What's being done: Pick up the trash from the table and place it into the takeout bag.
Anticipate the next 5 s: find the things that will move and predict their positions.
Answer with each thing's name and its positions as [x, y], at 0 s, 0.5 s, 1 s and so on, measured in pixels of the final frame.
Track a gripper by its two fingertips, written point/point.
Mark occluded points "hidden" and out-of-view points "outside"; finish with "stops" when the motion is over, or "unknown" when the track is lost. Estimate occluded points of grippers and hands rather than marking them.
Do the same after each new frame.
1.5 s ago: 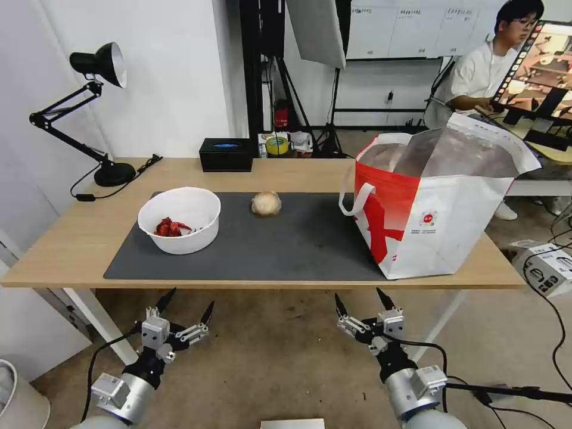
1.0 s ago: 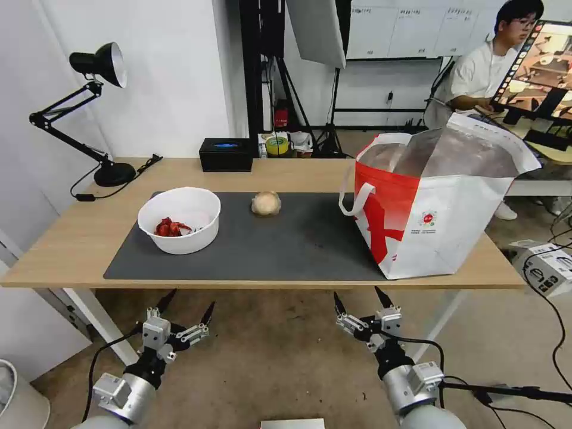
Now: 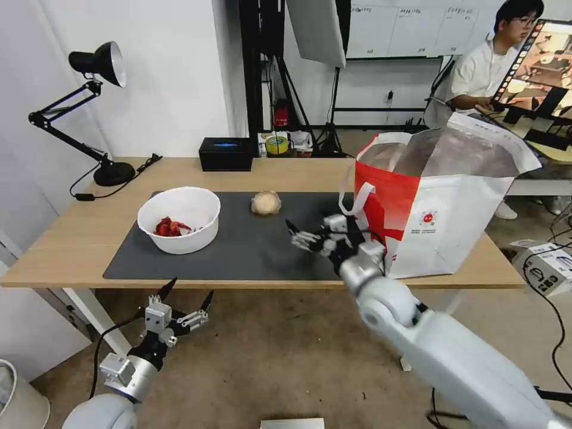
plastic-wrapped bun: [265, 204] [265, 204] [265, 204] [265, 204] [265, 204] [265, 203] [263, 200] [270, 200] [285, 195] [324, 152] [378, 107]
robot's left gripper: [175, 280]/[213, 292] [174, 283]/[211, 295] [173, 282]/[211, 294] [173, 282]/[211, 293] [172, 281]/[210, 292] [172, 281]/[210, 292] [173, 281]/[211, 293] [175, 282]/[213, 293] [179, 287]/[217, 299] [178, 289]/[217, 301] [174, 298]/[215, 309]
robot's right gripper: [323, 214]/[289, 224] [300, 192]/[269, 198] [284, 184]/[254, 189] [276, 189]/[247, 194] [278, 194]/[249, 199] [278, 199]/[250, 205] [273, 202]/[257, 206] [274, 199]/[271, 200] [283, 203]/[281, 203] [327, 150]/[324, 151] [378, 106]/[375, 107]

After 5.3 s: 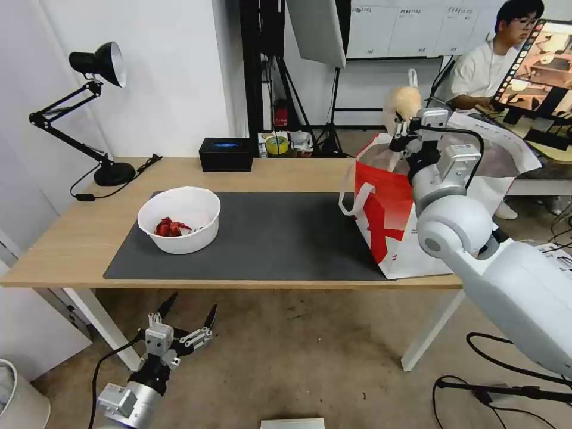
plastic-wrapped bun: [403, 105] [418, 111] [408, 148] hidden hidden hidden hidden hidden hidden hidden hidden
robot's left gripper: [175, 296]/[216, 307] [176, 295]/[217, 307] [176, 295]/[217, 306] [175, 294]/[217, 305] [175, 293]/[217, 305] [170, 293]/[213, 304] [169, 296]/[213, 307] [171, 299]/[214, 310] [167, 298]/[212, 309] [136, 250]/[181, 258] [130, 212]/[173, 217]
robot's right gripper: [396, 106]/[393, 106] [423, 115]/[413, 115] [446, 116]/[408, 116] [453, 117]/[401, 119] [386, 137]/[342, 142] [357, 192]/[316, 204] [360, 255]/[320, 267] [367, 285]/[326, 293] [367, 290]/[326, 298] stops

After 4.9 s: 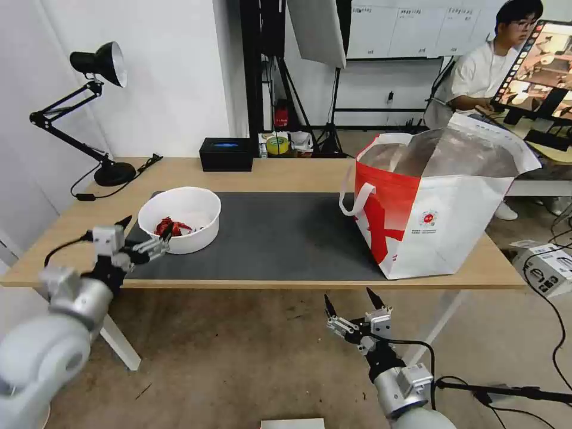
white bowl with crayfish shells: [180, 220] [180, 220] [180, 220] [180, 220] [180, 220] [183, 220] [185, 228] [209, 205] [239, 175] [285, 144] [340, 112]
robot's left gripper: [129, 218]/[173, 224] [132, 210]/[170, 214] [122, 222]/[158, 219] [133, 224]/[167, 217] [138, 227]/[168, 219] [149, 224]/[159, 221] [154, 225]/[155, 224] [172, 195]/[172, 195] [207, 156]/[207, 156] [243, 119]/[243, 119] [294, 91]/[295, 91]

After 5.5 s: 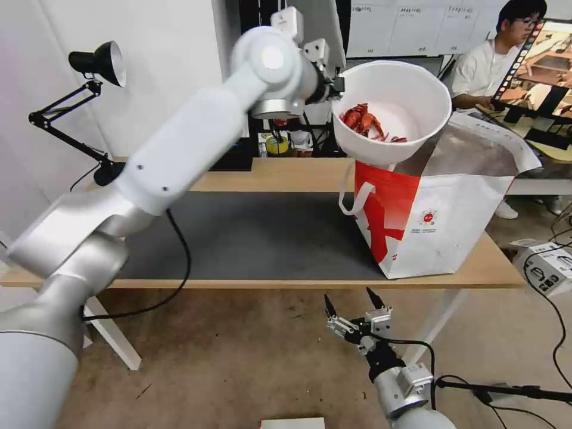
white bowl with crayfish shells: [391, 114] [402, 121] [413, 128] [424, 135] hidden hidden hidden hidden hidden hidden hidden
robot's left gripper: [340, 94]/[340, 94] [364, 102]/[364, 102] [374, 105]/[374, 105] [380, 114]/[381, 114] [385, 128]/[391, 128] [350, 121]/[381, 125] [283, 133]/[322, 139] [223, 152]/[262, 160] [179, 181]/[219, 192] [127, 216]/[170, 222] [105, 262]/[150, 263]

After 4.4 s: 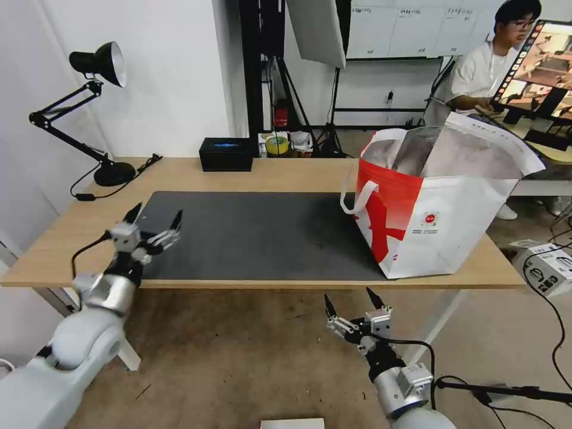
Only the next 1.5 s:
robot's left gripper: [142, 202]/[184, 210] [107, 252]/[152, 254] [102, 287]/[147, 287] [105, 294]/[149, 293]

